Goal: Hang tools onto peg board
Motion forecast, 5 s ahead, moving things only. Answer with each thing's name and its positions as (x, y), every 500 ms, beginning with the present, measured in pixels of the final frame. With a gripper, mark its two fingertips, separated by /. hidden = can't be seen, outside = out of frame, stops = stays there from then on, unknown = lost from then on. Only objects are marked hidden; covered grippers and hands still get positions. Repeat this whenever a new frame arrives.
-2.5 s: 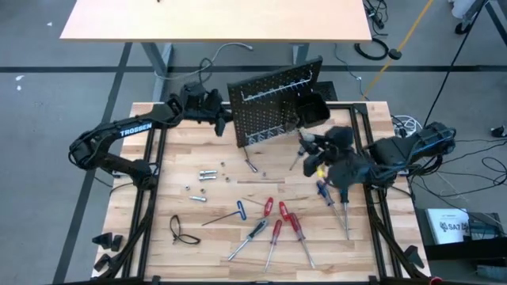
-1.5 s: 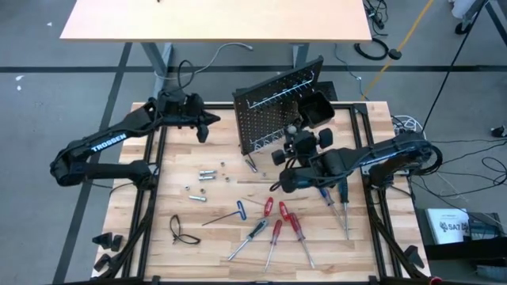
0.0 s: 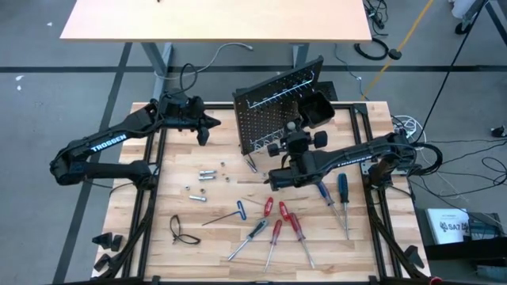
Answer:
robot's left gripper: (220, 123)/(220, 123) (220, 123)/(220, 123) (220, 123)/(220, 123) (220, 123)/(220, 123) (220, 123)/(220, 123) (220, 123)/(220, 123) (209, 158)/(209, 158) (218, 204)/(218, 204) (234, 231)/(234, 231) (220, 242)/(220, 242) (240, 232)/(240, 233)
robot's right gripper: (287, 122)/(294, 121) (283, 125)/(290, 123) (281, 128)/(287, 127) (278, 131)/(291, 129) (276, 138)/(293, 134) (275, 161)/(291, 154) (287, 196)/(295, 181) (290, 207)/(296, 190) (293, 219)/(297, 200) (272, 235)/(283, 223) (290, 243)/(303, 232)

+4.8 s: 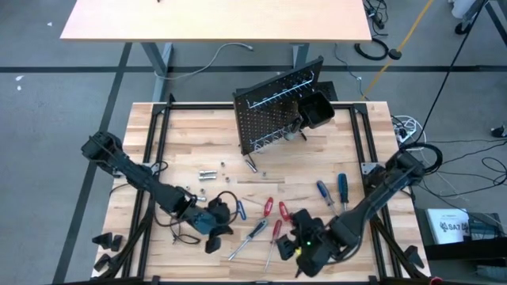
blue-grey handled screwdriver: (250, 237) (250, 237) (250, 237) (250, 237) (252, 237) (253, 237) (254, 237) (255, 221) (258, 214) (261, 212) (265, 210)
robot's left gripper: (232, 233)/(232, 233) (251, 234)/(253, 238) (256, 234)/(259, 240) (253, 228)/(255, 235) (253, 225)/(255, 233) (253, 232)/(255, 239) (252, 233)/(252, 236) (254, 216)/(255, 220) (264, 204)/(264, 209) (267, 206)/(267, 211) (267, 208)/(266, 213)
robot's right gripper: (277, 240)/(291, 232) (308, 246)/(318, 232) (307, 245)/(318, 231) (302, 239)/(314, 227) (300, 237)/(313, 225) (300, 236)/(313, 225) (298, 235)/(311, 224) (289, 235)/(300, 222) (281, 224)/(292, 207) (263, 221)/(274, 200) (262, 213)/(271, 196)

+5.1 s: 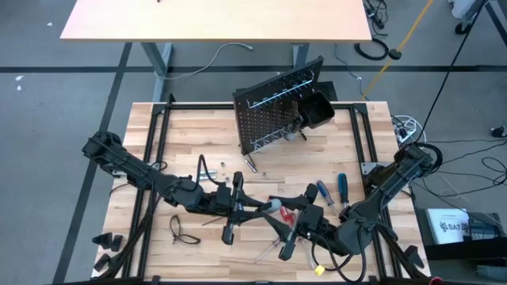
blue-grey handled screwdriver: (265, 210) (274, 205) (274, 190) (273, 172) (269, 153) (276, 141) (284, 132) (283, 132) (280, 133) stops
robot's left gripper: (267, 208)/(266, 213) (267, 193)/(267, 211) (239, 182)/(239, 199) (225, 175)/(226, 190) (227, 144)/(233, 155) (230, 148)/(234, 160) stops
robot's right gripper: (263, 211)/(270, 197) (267, 205)/(271, 197) (280, 184)/(286, 177) (272, 165)/(277, 160) (273, 142)/(278, 137) (265, 144)/(269, 139) (281, 124)/(287, 121) (279, 126)/(284, 123) (277, 126)/(282, 123) (276, 126)/(281, 123) (274, 129)/(279, 126)

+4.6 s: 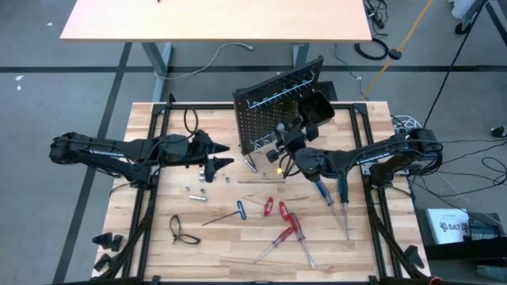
blue-grey handled screwdriver: (279, 132) (277, 135) (277, 135) (277, 135) (277, 135) (277, 135) (276, 133) (274, 131) (272, 128) stops
robot's left gripper: (230, 149)/(234, 160) (230, 149)/(233, 160) (230, 149)/(233, 160) (230, 150)/(233, 160) (230, 149)/(233, 160) (240, 141)/(241, 151) (247, 145)/(247, 145) (244, 130)/(244, 130) (238, 117)/(238, 117) (236, 132)/(236, 132) (229, 156)/(229, 156)
robot's right gripper: (275, 127)/(280, 123) (273, 129)/(279, 126) (271, 132)/(279, 126) (265, 136)/(278, 127) (259, 144)/(271, 132) (261, 169)/(271, 159) (268, 179)/(269, 179) (268, 179)/(268, 179) (268, 190)/(268, 190) (272, 203)/(272, 203) (278, 213)/(278, 213)

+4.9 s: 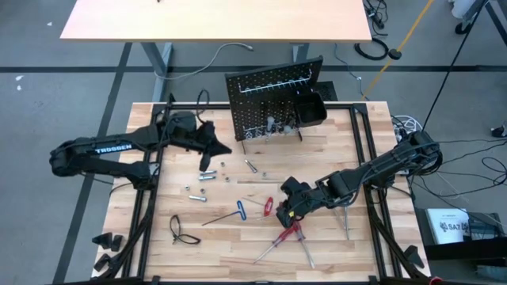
robot's left gripper: (231, 152)/(231, 152) (224, 160)/(224, 160) (218, 167)/(218, 167) (215, 182)/(215, 182) (210, 205)/(210, 205) (211, 210)/(210, 214) (231, 209)/(230, 217) (242, 201)/(242, 209) stops
robot's right gripper: (277, 210)/(277, 210) (281, 212)/(281, 212) (279, 204)/(279, 204) (277, 203)/(279, 197) (269, 209)/(274, 204) (278, 235)/(282, 232) (292, 239)/(297, 235) (317, 220)/(322, 215) (314, 207)/(321, 200) (301, 215)/(310, 207) (292, 224)/(301, 217)

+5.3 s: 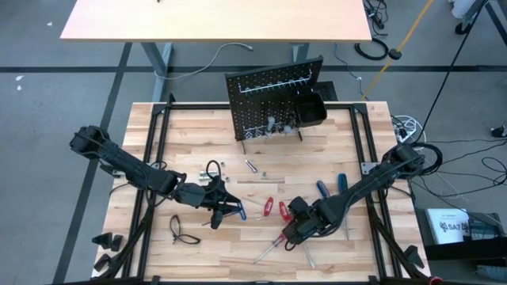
large red screwdriver: (301, 237) (303, 235) (303, 234) (305, 232) (293, 210) (274, 193) (258, 190) (249, 187) (245, 184) (244, 184) (240, 185)
robot's left gripper: (240, 202)/(241, 209) (240, 202)/(240, 209) (240, 202)/(240, 209) (239, 204)/(240, 211) (239, 204)/(240, 211) (249, 194)/(247, 201) (248, 190)/(246, 198) (250, 186)/(248, 194) (251, 185)/(249, 193) (250, 188)/(249, 194) (246, 184)/(245, 190)
robot's right gripper: (292, 228)/(301, 221) (290, 230)/(299, 223) (288, 224)/(297, 218) (295, 224)/(300, 220) (283, 203)/(287, 199) (260, 192)/(261, 184) (249, 187)/(250, 180) (242, 182)/(243, 175) (239, 180)/(241, 174) (238, 181)/(240, 175) (243, 191)/(246, 171)

